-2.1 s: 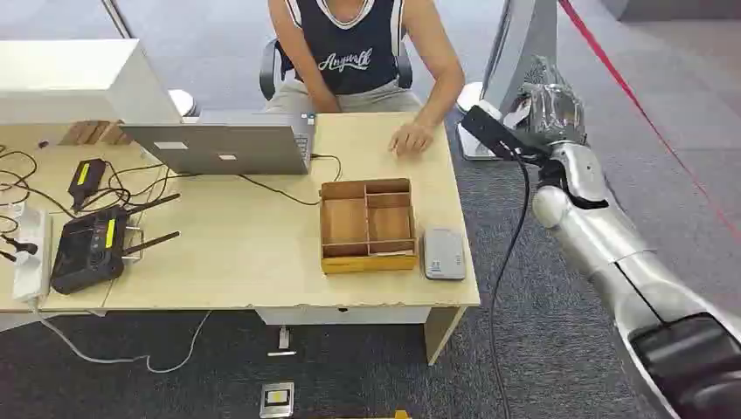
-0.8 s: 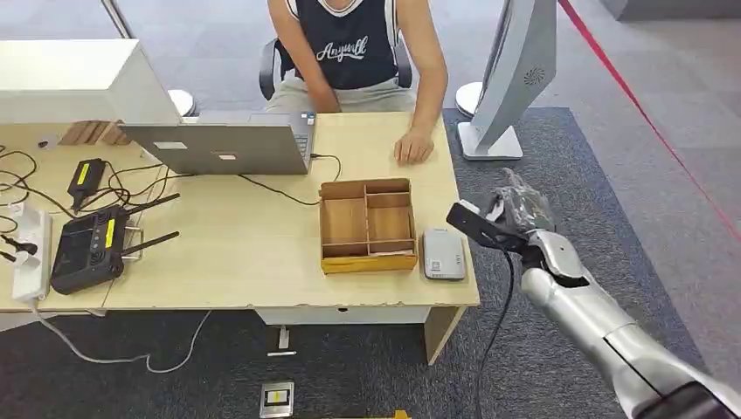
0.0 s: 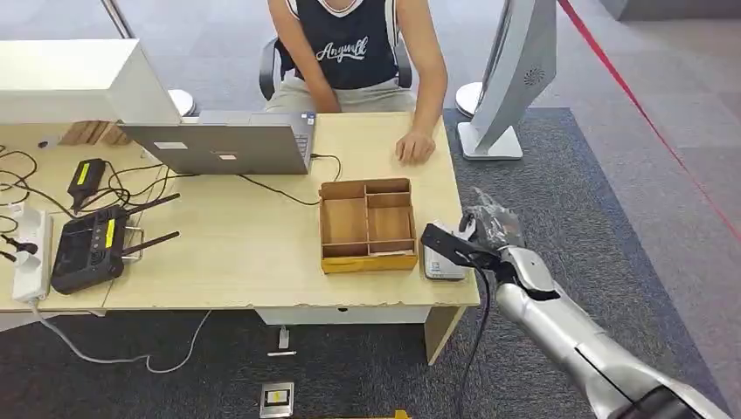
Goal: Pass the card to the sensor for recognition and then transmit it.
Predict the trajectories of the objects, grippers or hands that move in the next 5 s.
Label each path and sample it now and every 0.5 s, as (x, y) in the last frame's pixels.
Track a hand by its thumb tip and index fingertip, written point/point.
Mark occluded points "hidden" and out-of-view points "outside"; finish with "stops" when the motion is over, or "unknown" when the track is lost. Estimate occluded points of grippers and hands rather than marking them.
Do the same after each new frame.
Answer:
white card: (468, 229) (464, 232) (457, 238) (448, 244) (445, 247) (456, 239) (471, 223) (478, 163) (444, 115) (416, 115) (411, 130)
robot hand: (467, 231)/(468, 216) (464, 233)/(465, 219) (457, 241)/(457, 228) (450, 250)/(449, 237) (447, 252)/(446, 241) (457, 242)/(456, 229) (470, 225)/(470, 211) (479, 165)/(478, 149) (444, 118)/(440, 101) (416, 117)/(410, 90) (410, 129)/(405, 84)
human hand on the right: (397, 153)/(402, 162) (399, 152)/(404, 162) (399, 152)/(405, 161) (399, 153)/(405, 162) (398, 155)/(403, 166) (399, 155)/(404, 165) (399, 149)/(405, 161) (412, 133)/(420, 145) (410, 106)/(419, 115) (405, 103)/(414, 113) (408, 120)/(416, 131)

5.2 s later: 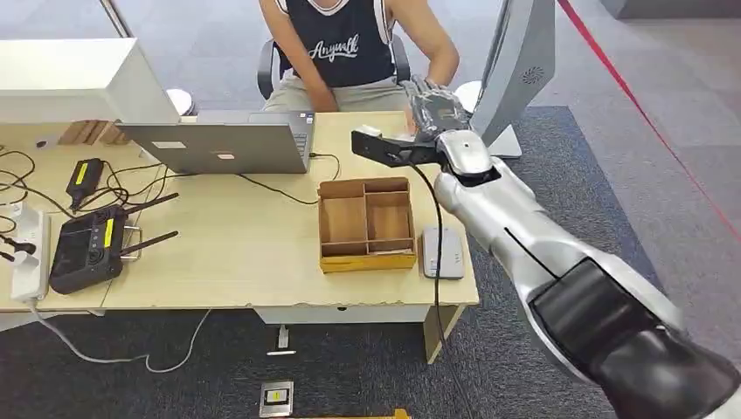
white card: (409, 135) (412, 140) (415, 144) stops
robot hand: (408, 134)/(403, 82) (405, 161)/(399, 110) (402, 187)/(395, 138) (398, 213)/(390, 163) (388, 235)/(379, 178) (379, 257)/(368, 193) (383, 264)/(371, 202) (387, 267)/(376, 209) (383, 270)/(372, 214) (382, 270)/(371, 214) (389, 269)/(381, 215)
human hand on the right: (409, 127)/(417, 139) (413, 134)/(425, 148) (418, 141)/(434, 156) (422, 147)/(442, 164) (423, 147)/(443, 166) stops

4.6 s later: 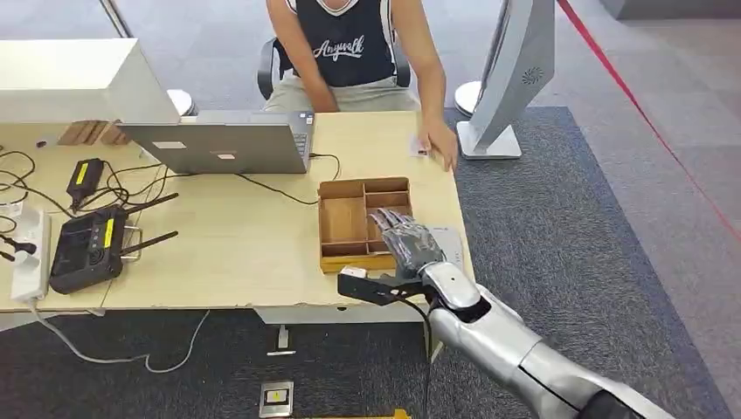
brown patterned card: (391, 251) (391, 251) (391, 251) (391, 251) (391, 251) (391, 251) (391, 251) (389, 246) (388, 243) (398, 200) (395, 133)
robot hand: (382, 270)/(370, 214) (390, 269)/(383, 215) (393, 268)/(387, 214) (392, 267)/(386, 213) (389, 265)/(382, 211) (389, 265)/(381, 211) (389, 260)/(381, 219) (387, 254)/(381, 234) (387, 250)/(381, 238) (398, 208)/(394, 194) (395, 141)/(386, 133)
human hand on the right: (424, 147)/(446, 169) (424, 147)/(446, 169) (424, 147)/(446, 169) (424, 147)/(446, 169) (424, 147)/(446, 169) (424, 147)/(446, 169) (424, 147)/(446, 169) (424, 148)/(446, 169) (424, 148)/(446, 169) (423, 148)/(445, 168) (418, 132)/(433, 146)

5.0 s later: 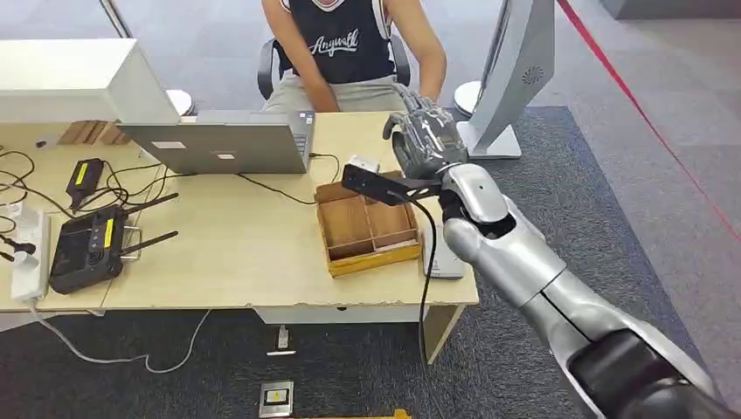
brown patterned card: (395, 133) (385, 107) (388, 108) hidden hidden (393, 158) (391, 178) (392, 206) (392, 234) (394, 248) (396, 253)
robot hand: (395, 141)/(386, 133) (388, 118)/(381, 107) (394, 119)/(390, 104) (416, 116)/(412, 98) (424, 113)/(423, 73) (518, 122)/(525, 70) (652, 139)/(669, 88) outside outside outside outside
human hand on the right: (418, 132)/(433, 146) (395, 108)/(405, 115) (382, 116)/(395, 117) (398, 113)/(408, 125) (390, 135)/(397, 149) (387, 151)/(393, 168) (388, 169)/(394, 188) (384, 200)/(385, 220) (379, 232)/(376, 253) (381, 243)/(379, 263) (387, 242)/(389, 257)

